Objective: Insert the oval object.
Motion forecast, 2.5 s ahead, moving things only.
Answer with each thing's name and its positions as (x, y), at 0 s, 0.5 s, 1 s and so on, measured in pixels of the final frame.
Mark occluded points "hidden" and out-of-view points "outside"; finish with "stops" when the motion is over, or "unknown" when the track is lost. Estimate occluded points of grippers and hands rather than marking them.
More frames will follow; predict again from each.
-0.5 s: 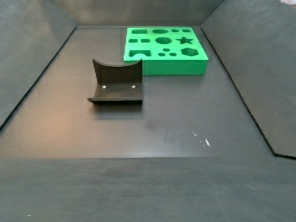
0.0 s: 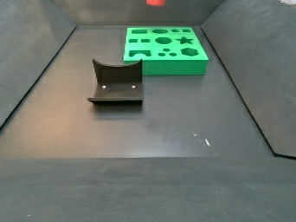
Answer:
red oval peg: (156, 3) (161, 12) (163, 15) (161, 16) stops

